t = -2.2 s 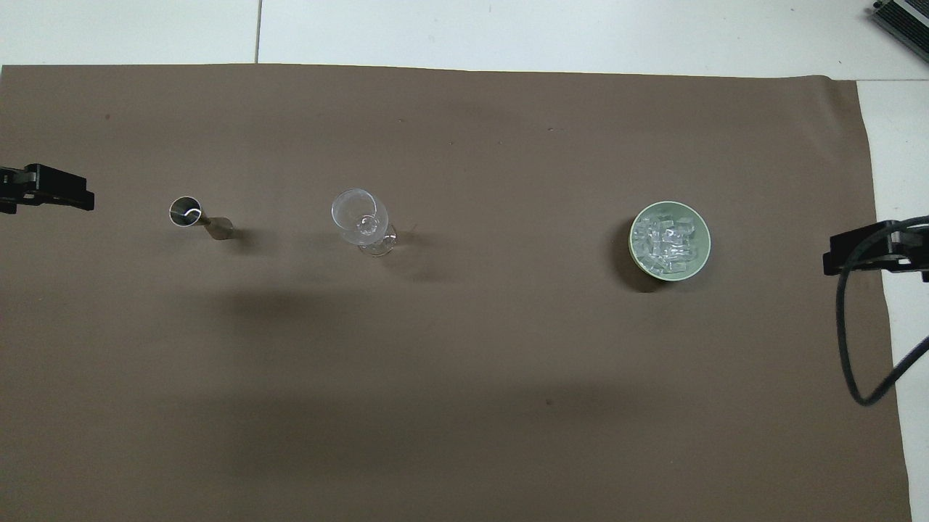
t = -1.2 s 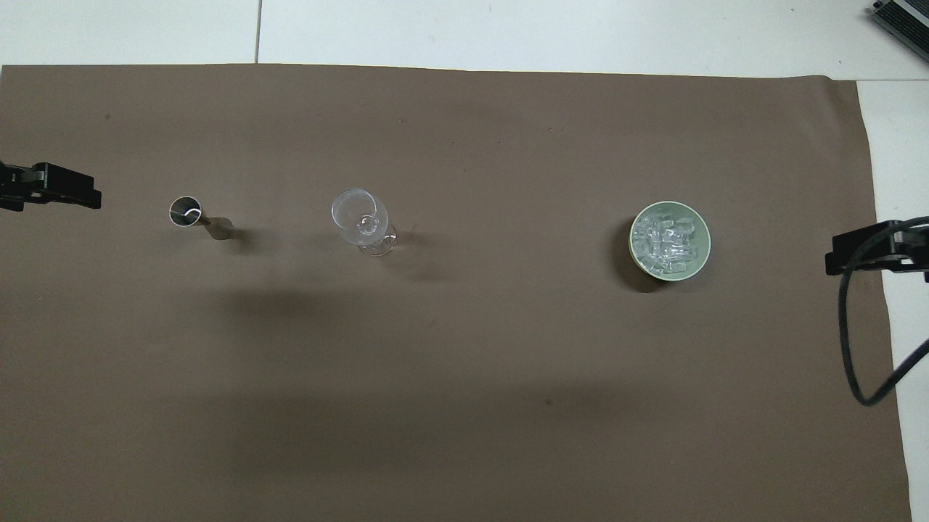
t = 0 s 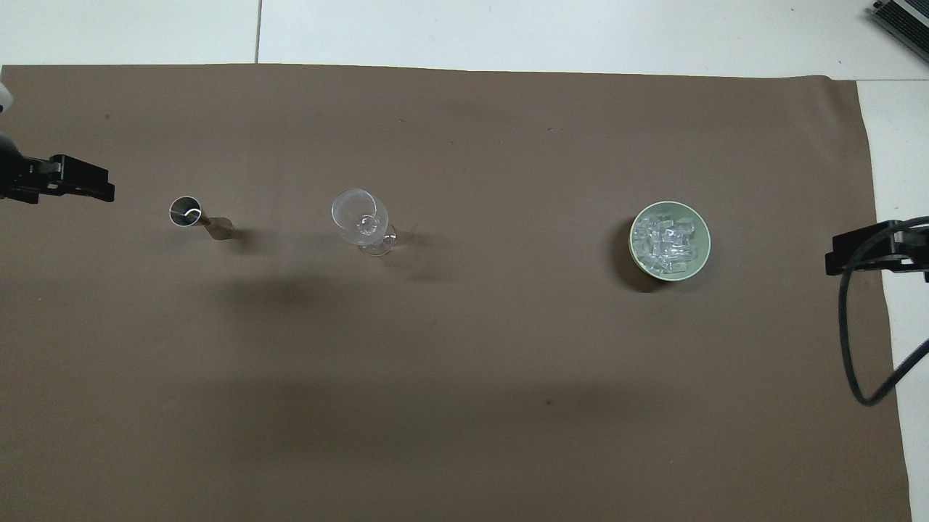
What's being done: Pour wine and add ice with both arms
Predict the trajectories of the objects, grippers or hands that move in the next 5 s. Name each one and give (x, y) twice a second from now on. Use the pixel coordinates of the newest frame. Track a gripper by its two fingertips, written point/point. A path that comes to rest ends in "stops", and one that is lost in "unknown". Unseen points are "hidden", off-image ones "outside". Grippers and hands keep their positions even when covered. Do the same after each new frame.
robot's left gripper: (107, 192)/(36, 195) (111, 197)/(42, 190) (101, 215)/(47, 195) (89, 232)/(63, 201) (105, 240)/(95, 200) (132, 243)/(127, 201) (154, 248)/(156, 202) (178, 246)/(177, 197) (197, 242)/(196, 193) (207, 237)/(206, 200) (210, 234)/(210, 203)

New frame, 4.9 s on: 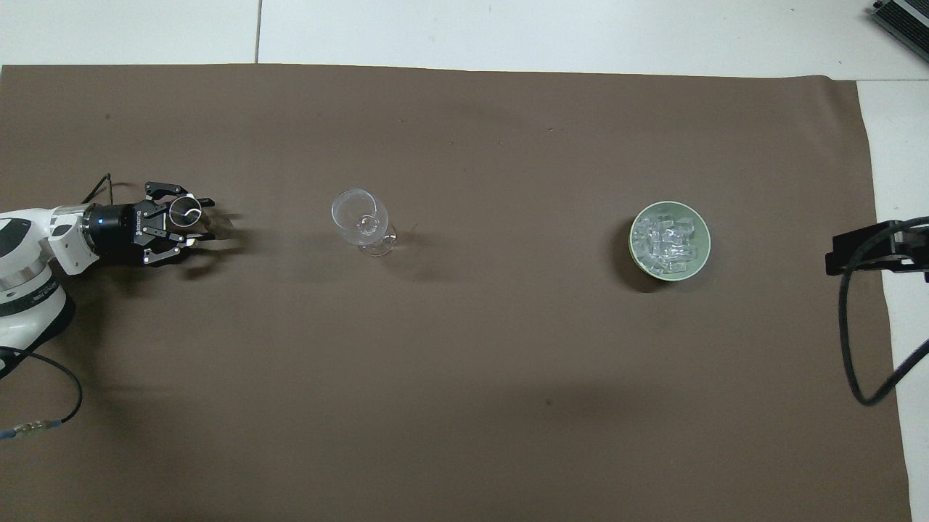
metal jigger: (200, 218) (200, 216) (204, 215) (208, 203) (220, 184) (260, 178) (282, 182) (282, 188) (282, 195) stops
robot's left gripper: (210, 235)/(210, 203) (210, 226)/(209, 210) (215, 223)/(215, 212) (222, 209)/(222, 197) (232, 196)/(234, 182) (272, 191)/(274, 177) (294, 194)/(296, 181) (295, 197)/(298, 184) (294, 206)/(296, 192) (294, 215)/(297, 201) (291, 215)/(293, 201)

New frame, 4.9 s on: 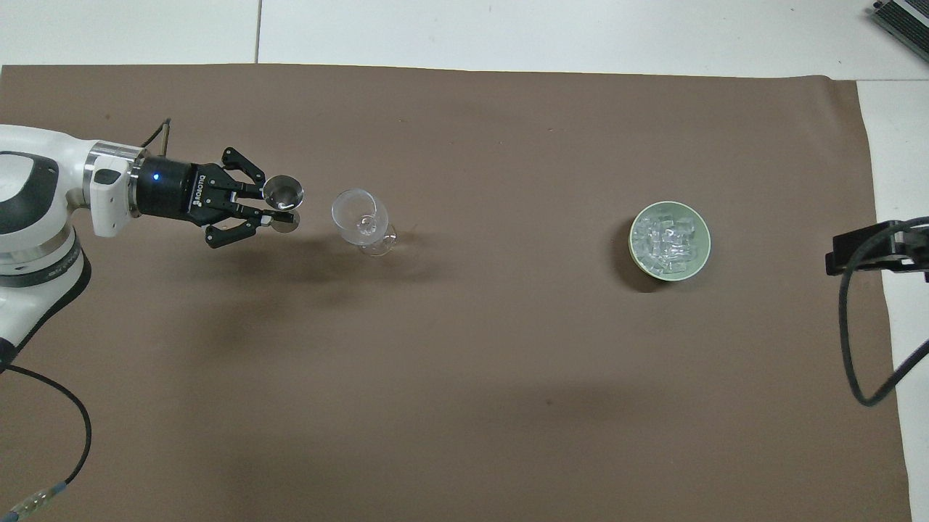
metal jigger: (283, 202) (290, 201) (302, 200) (306, 204) (305, 207) (309, 207) (311, 205) (310, 202) (315, 202) stops
robot's left gripper: (292, 215)/(294, 202) (295, 217)/(297, 203) (304, 216)/(306, 203) (309, 217)/(311, 204) (304, 221)/(307, 207) (306, 220)/(309, 206) (305, 219)/(306, 206) (303, 218)/(304, 205) (302, 216)/(303, 202) (312, 217)/(312, 204) (304, 211)/(304, 198)

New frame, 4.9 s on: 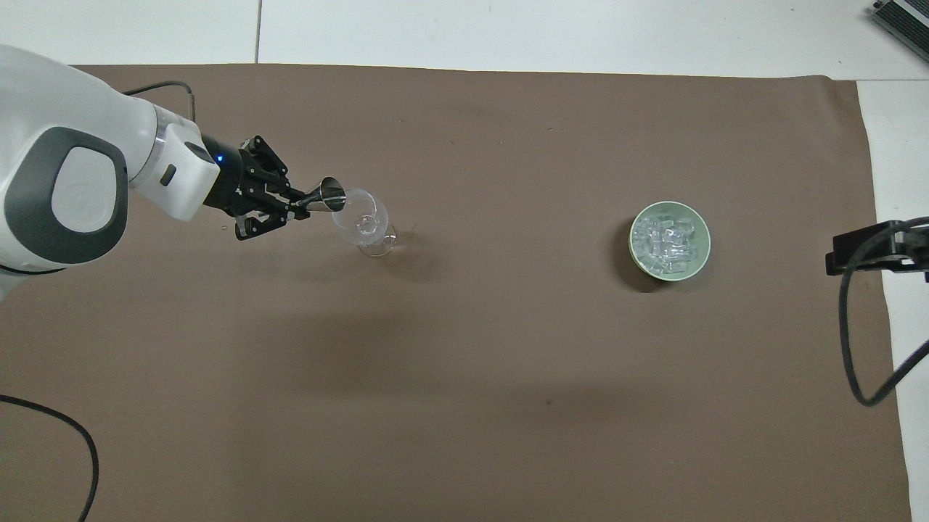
metal jigger: (321, 197) (319, 196) (319, 197) (321, 199) (322, 199) (320, 197) (323, 200) (324, 202) (325, 205) (325, 206) (297, 195)
robot's left gripper: (305, 214)/(306, 201) (300, 211)/(300, 198) (304, 213)/(303, 200) (305, 215)/(303, 201) (303, 214)/(301, 201) (300, 212)/(298, 198) (297, 213)/(296, 199) (301, 216)/(299, 202) (301, 216)/(300, 201) (305, 220)/(304, 206) (274, 210)/(271, 195)

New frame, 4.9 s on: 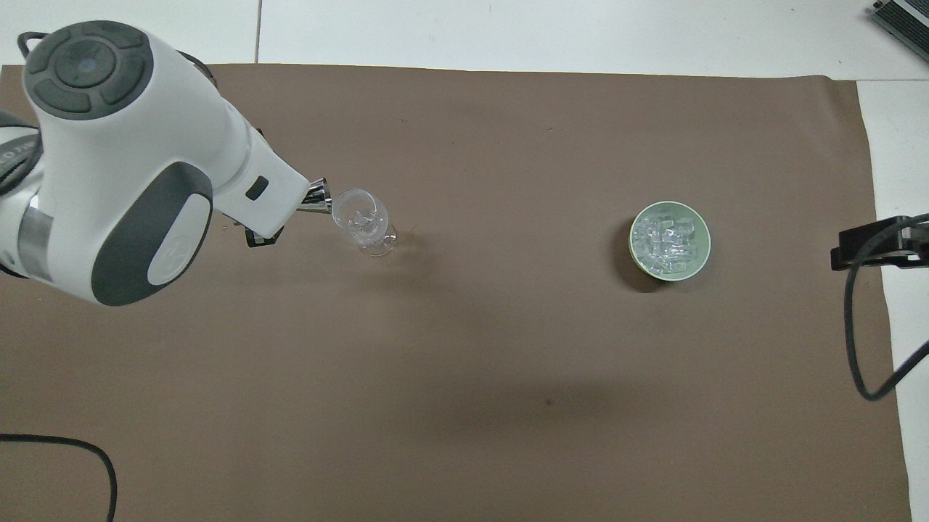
metal jigger: (305, 197) (228, 178) (195, 168) (175, 192) (156, 214) (140, 217) (149, 204) (165, 184) (177, 175) stops
robot's left gripper: (280, 212)/(278, 197) (209, 196)/(207, 182) (190, 185)/(190, 172) (192, 206)/(193, 194) (171, 225)/(171, 213) (150, 230)/(150, 219) (160, 211)/(158, 201) (181, 191)/(178, 180) (189, 179)/(186, 169) (193, 181)/(191, 171) (188, 188)/(178, 157)
robot's right gripper: (928, 267)/(836, 259) (922, 256)/(831, 249) (920, 255)/(830, 248) (899, 233)/(811, 227) (812, 207)/(740, 204) (757, 207)/(696, 205) (713, 213)/(657, 215) (698, 234)/(647, 236) (694, 238)/(648, 239) stops

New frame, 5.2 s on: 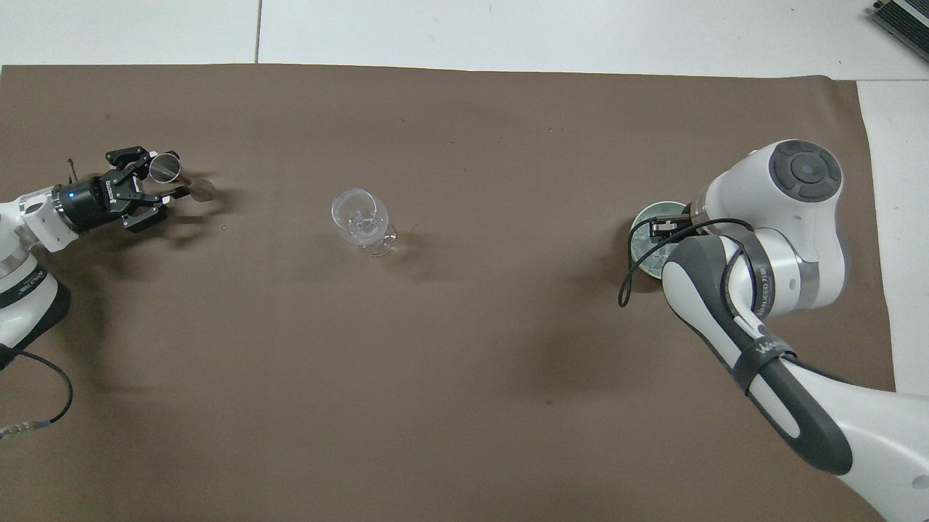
robot's left gripper: (184, 188)/(174, 156) (162, 215)/(159, 179) (121, 209)/(121, 173) (110, 197)/(104, 165) (115, 183)/(86, 155) (105, 181)/(52, 161) (105, 183)/(39, 180) (122, 187)/(53, 185) (117, 186)/(39, 185) (116, 187)/(39, 186) (127, 191)/(53, 190)
robot's right gripper: (683, 242)/(657, 242) (680, 233)/(665, 233) (708, 219)/(690, 219) (754, 226)/(734, 225) (719, 222)/(699, 220) (546, 213)/(526, 207) (417, 200)/(398, 193) (364, 209)/(346, 204) (361, 208)/(343, 203) (364, 213)/(340, 207) (367, 214)/(336, 206)

